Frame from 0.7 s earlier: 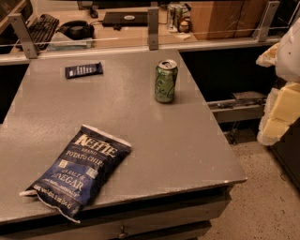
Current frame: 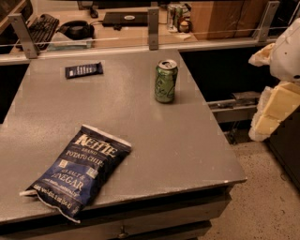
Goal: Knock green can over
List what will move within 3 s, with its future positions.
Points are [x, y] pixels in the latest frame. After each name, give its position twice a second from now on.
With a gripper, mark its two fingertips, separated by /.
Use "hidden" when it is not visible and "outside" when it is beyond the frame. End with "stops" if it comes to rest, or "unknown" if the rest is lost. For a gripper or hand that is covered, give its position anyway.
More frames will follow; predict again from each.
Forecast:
green soda can: [166, 82] [166, 82] [166, 82] [161, 82] [158, 92] [155, 107] [151, 122]
robot gripper: [254, 137]/[250, 61] [218, 127]/[220, 64] [182, 118]/[189, 66] [159, 116]/[168, 65] [151, 114]/[162, 64] [149, 113]/[163, 61] [148, 112]/[165, 59]

